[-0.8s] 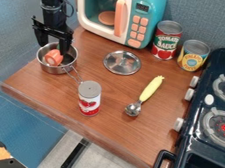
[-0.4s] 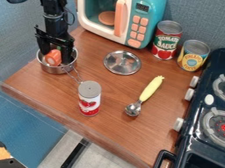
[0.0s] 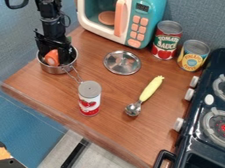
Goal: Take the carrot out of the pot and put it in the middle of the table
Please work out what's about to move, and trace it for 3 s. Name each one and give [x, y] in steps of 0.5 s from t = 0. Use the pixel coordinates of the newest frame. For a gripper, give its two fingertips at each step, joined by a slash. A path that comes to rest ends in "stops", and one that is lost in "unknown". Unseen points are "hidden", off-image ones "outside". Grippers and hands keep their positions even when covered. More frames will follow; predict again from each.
orange toy carrot with green top: [57, 53] [56, 52] [54, 36] [96, 51] [121, 64] [121, 73] [121, 78]
black robot gripper: [44, 57]/[63, 65] [45, 58]/[61, 66] [43, 42]/[59, 51] [84, 56]/[97, 66] [108, 67]/[119, 78] [106, 74]/[116, 86] [105, 78]/[115, 90]

